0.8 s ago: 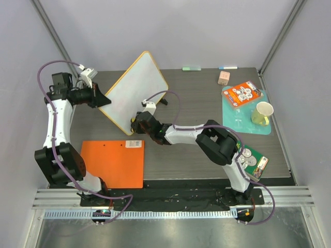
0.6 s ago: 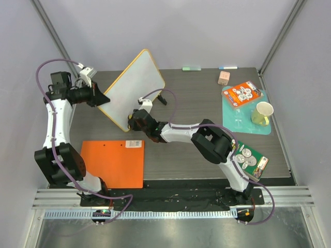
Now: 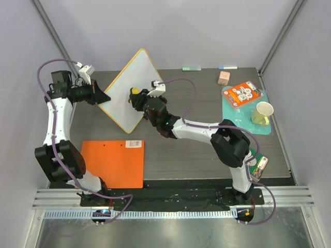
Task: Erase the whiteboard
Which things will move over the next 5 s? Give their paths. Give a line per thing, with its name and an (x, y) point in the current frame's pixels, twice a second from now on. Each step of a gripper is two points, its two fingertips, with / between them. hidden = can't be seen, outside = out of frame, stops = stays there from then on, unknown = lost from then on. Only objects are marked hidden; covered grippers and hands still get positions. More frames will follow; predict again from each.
yellow bone-shaped eraser: (133, 95) (127, 94) (120, 88) (124, 92) (119, 91) (113, 89) (122, 100) (137, 90) (151, 80) (141, 72) (139, 62)
robot's left gripper: (111, 98)/(111, 98) (111, 90)/(111, 90) stops
robot's right gripper: (133, 95)/(136, 95) (126, 97)/(129, 97) (117, 85)/(120, 85) (122, 91)/(125, 92) (122, 95)/(125, 95) (110, 90)/(113, 90) (126, 108)/(130, 108) (148, 118)/(151, 118) (153, 81)/(156, 82) (134, 72)/(136, 73) (137, 61)/(140, 62)

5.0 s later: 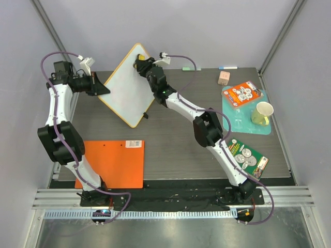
yellow-framed whiteboard: (133, 86) (133, 88) (137, 92) (137, 93) (136, 93) (136, 93) (136, 93) (134, 94) (132, 96) stops
yellow bone-shaped eraser: (139, 61) (162, 82) (169, 95) (179, 103) hidden hidden hidden hidden hidden hidden hidden
robot's left gripper: (110, 91)/(110, 91) (110, 92)/(110, 92) (114, 91)/(114, 91) (114, 91)/(114, 91) (111, 91)/(111, 91) (110, 92)/(110, 92) (110, 93)/(110, 93) (108, 95)/(109, 95) (105, 98)/(108, 99) (96, 99)/(109, 100) (84, 93)/(101, 95)
robot's right gripper: (139, 61)/(141, 62) (160, 81)/(162, 83) (168, 93)/(171, 95) (180, 110)/(183, 110) (179, 128)/(185, 129) (177, 129)/(187, 129) (158, 126)/(166, 126) (145, 116)/(148, 116) (146, 118)/(146, 118) stops

